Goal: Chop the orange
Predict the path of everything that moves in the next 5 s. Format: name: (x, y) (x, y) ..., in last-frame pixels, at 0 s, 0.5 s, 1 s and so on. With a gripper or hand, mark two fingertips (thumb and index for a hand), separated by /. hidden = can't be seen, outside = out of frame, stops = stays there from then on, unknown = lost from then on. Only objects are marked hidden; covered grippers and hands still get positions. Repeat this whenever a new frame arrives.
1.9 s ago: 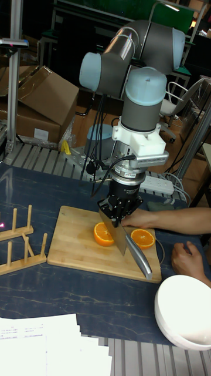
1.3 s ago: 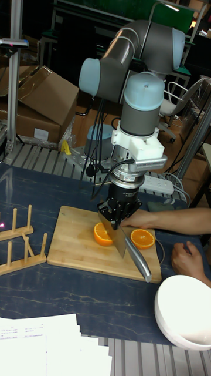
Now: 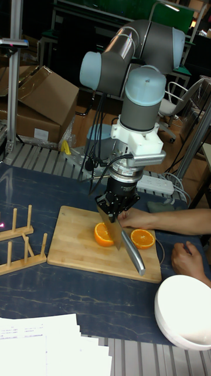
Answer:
steel kitchen knife: (118, 237) (117, 237) (117, 237) (117, 238) (117, 240) (117, 241) (116, 242) (116, 243) (116, 244) (116, 245) (115, 247)
black two-finger gripper: (111, 222)/(114, 222) (110, 222)/(113, 222) (109, 222)/(112, 222) (109, 224)/(112, 223) (109, 226)/(112, 225) (109, 227)/(112, 227) (109, 228)/(112, 227) (109, 228)/(111, 228) (109, 229)/(111, 228) (109, 230)/(111, 229) (109, 231)/(111, 230)

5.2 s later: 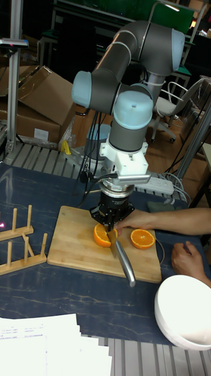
steel kitchen knife: (115, 247) (112, 246) (109, 244) (105, 242) (106, 242) (107, 242) (106, 243) (106, 245) (105, 248) (105, 250) (104, 251)
orange piece: (101, 236) (98, 235) (95, 235) (92, 234) (92, 234) (92, 234) (92, 234) (91, 235) stops
orange piece: (111, 234) (108, 234) (105, 233) (103, 233) (103, 233) (103, 233) (103, 233) stops
black two-finger gripper: (108, 231)/(111, 231) (106, 229)/(108, 229) (103, 227)/(106, 226) (100, 225)/(103, 224) (101, 225)/(103, 225) (101, 225)/(104, 225) (101, 226)/(103, 226) (100, 229)/(102, 229) (99, 232)/(102, 231) (99, 233)/(102, 233) (99, 234)/(102, 233)
hand on the left: (114, 227)/(113, 222) (113, 226)/(111, 224) (113, 225)/(110, 225) (112, 224)/(109, 227) (113, 225)/(109, 226) (114, 226)/(110, 225) (115, 226)/(111, 224) (117, 225)/(113, 223) (118, 226)/(113, 224) (115, 229)/(109, 227) (113, 231)/(107, 229)

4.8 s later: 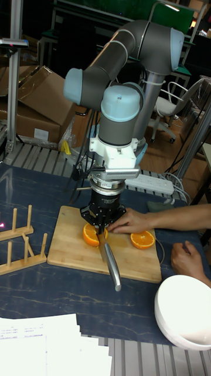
steel kitchen knife: (105, 251) (104, 250) (104, 250) (104, 245) (104, 245) (104, 245) (103, 246) (102, 246) (101, 246) (100, 247) (99, 249)
orange piece: (91, 235) (91, 235) (91, 235) (91, 235) (91, 235) (91, 235) (91, 235) (91, 235) (89, 235) (87, 236) (86, 236)
black two-finger gripper: (99, 234)/(102, 234) (99, 234)/(102, 233) (99, 233)/(102, 233) (99, 233)/(101, 233) (98, 232)/(101, 232) (98, 232)/(100, 231) (97, 231)/(100, 231) (97, 231)/(100, 231) (96, 231)/(99, 231) (95, 231)/(98, 231) (94, 232)/(97, 232)
hand on the left: (113, 231)/(107, 229) (113, 231)/(107, 229) (113, 231)/(107, 229) (113, 231)/(107, 229) (113, 231)/(106, 229) (113, 231)/(106, 229) (113, 231)/(106, 229) (113, 231)/(106, 229) (112, 230)/(105, 228) (111, 230)/(104, 227) (110, 229)/(103, 226)

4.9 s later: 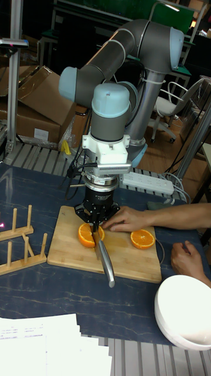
steel kitchen knife: (99, 248) (101, 252) (101, 252) (100, 251) (100, 249) (99, 246) (98, 245) (97, 243) (96, 243) (93, 235) (90, 226)
orange piece: (98, 234) (100, 236) (100, 237) (100, 237) (99, 236) (98, 235) (97, 234) (96, 233) (96, 233) (95, 233) (93, 233)
black two-finger gripper: (94, 232)/(97, 231) (96, 236)/(99, 236) (96, 236)/(99, 236) (95, 236)/(98, 235) (95, 234)/(97, 234) (94, 233)/(96, 232) (92, 230)/(95, 230) (91, 228)/(94, 228) (91, 229)/(93, 229) (88, 222)/(90, 221) (84, 214)/(87, 214)
hand on the left: (110, 229)/(103, 227) (109, 230)/(104, 226) (132, 221)/(126, 215) (161, 210)/(153, 202) (168, 211)/(159, 203) (171, 217)/(158, 209) stops

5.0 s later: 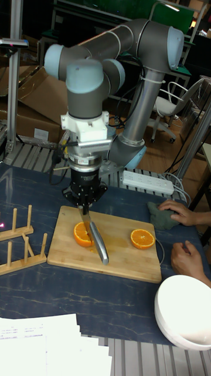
steel kitchen knife: (90, 226) (86, 221) (81, 217) (79, 216) (77, 217) (67, 217) (56, 217) (48, 220) (46, 232) (42, 235) (42, 237)
orange piece: (93, 233) (93, 233) (94, 233) (96, 233) (101, 233) (107, 233) (113, 234) (119, 234) (120, 235) stops
black two-finger gripper: (84, 214)/(87, 214) (79, 208)/(82, 208) (74, 203)/(76, 202) (70, 201)/(73, 200) (69, 202)/(71, 202) (58, 202)/(61, 202) (48, 202)/(50, 202) (39, 206)/(42, 205) (37, 219)/(40, 218) (33, 222)/(36, 221) (32, 225)/(36, 224)
hand on the left: (171, 217)/(159, 209) (139, 221)/(129, 214) (106, 225)/(100, 218) (95, 226)/(89, 220) (98, 226)/(90, 220) (109, 232)/(95, 221) (120, 237)/(100, 222) (127, 239)/(102, 220) (114, 228)/(93, 215) (98, 239)/(75, 227) (95, 244)/(72, 231)

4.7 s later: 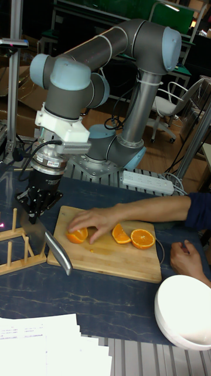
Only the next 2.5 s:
steel kitchen knife: (41, 236) (43, 238) (45, 240) (46, 243) (44, 244) (42, 245)
orange piece: (77, 234) (84, 234) (92, 235) (99, 235) (134, 234) (168, 234)
black two-finger gripper: (32, 223)/(35, 223) (32, 226)/(37, 225) (33, 229)/(39, 227) (33, 232)/(41, 229) (35, 221)/(42, 219) (37, 211)/(44, 209)
hand on the left: (91, 243)/(69, 231) (97, 244)/(75, 231) (103, 245)/(81, 231) (108, 246)/(87, 230) (142, 243)/(122, 230) (176, 240)/(158, 231)
hand on the right: (186, 241)/(179, 245) (186, 241)/(179, 245) (185, 241)/(178, 245) (185, 241)/(178, 245) (185, 240)/(178, 243) (184, 239)/(178, 241)

